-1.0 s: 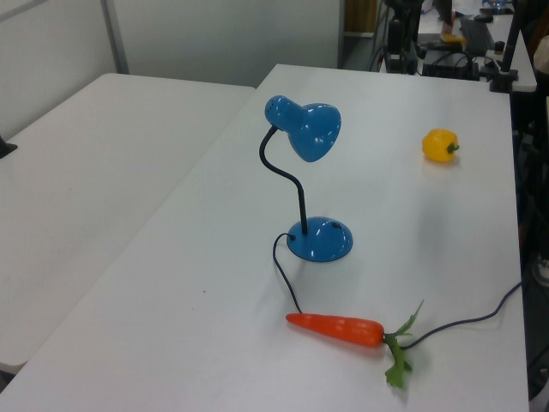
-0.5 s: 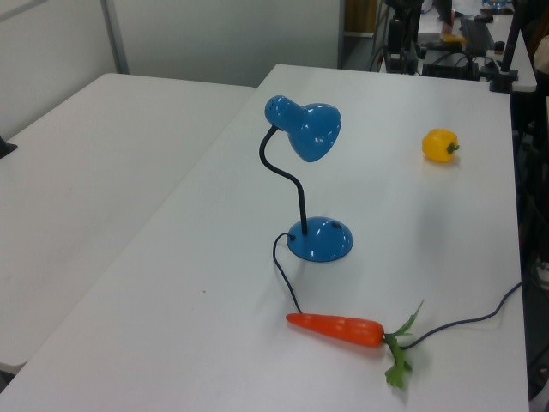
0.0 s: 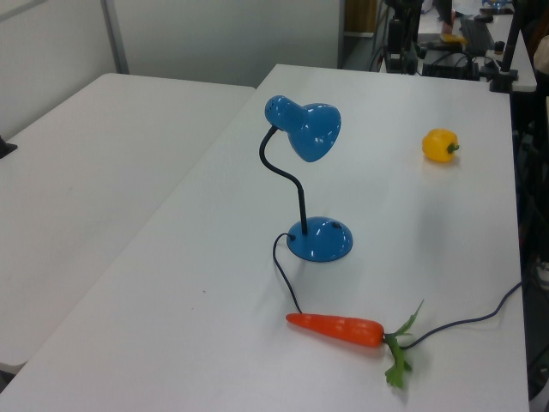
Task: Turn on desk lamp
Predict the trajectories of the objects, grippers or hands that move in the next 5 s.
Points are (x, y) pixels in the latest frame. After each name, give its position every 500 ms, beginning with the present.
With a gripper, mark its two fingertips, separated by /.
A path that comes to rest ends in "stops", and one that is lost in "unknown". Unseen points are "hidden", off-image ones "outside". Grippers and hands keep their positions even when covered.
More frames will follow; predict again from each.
gripper: (405, 52)/(396, 69) (405, 54)/(396, 70) (402, 65)/(401, 66) (400, 68)/(400, 68) (389, 111)/(389, 112) (377, 159)/(377, 160) (357, 193)/(357, 193) (348, 212)/(348, 212) (343, 218)/(343, 219) (340, 219)/(340, 219) (336, 221)/(336, 221)

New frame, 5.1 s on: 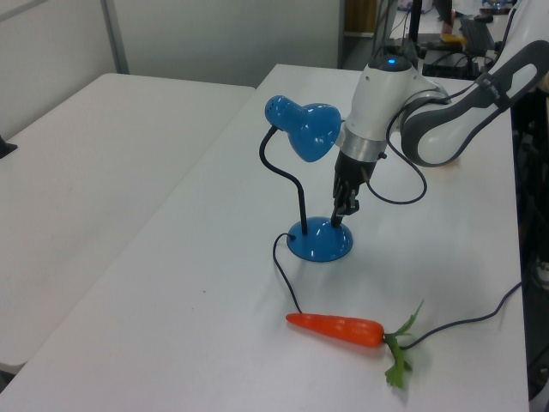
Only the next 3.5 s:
gripper: (335, 222)/(335, 222) (335, 223)/(335, 223) (333, 223)/(333, 224) (333, 224)/(333, 224) (355, 205)/(355, 205) (380, 160)/(380, 160) (393, 95)/(393, 96) (396, 64)/(390, 77)

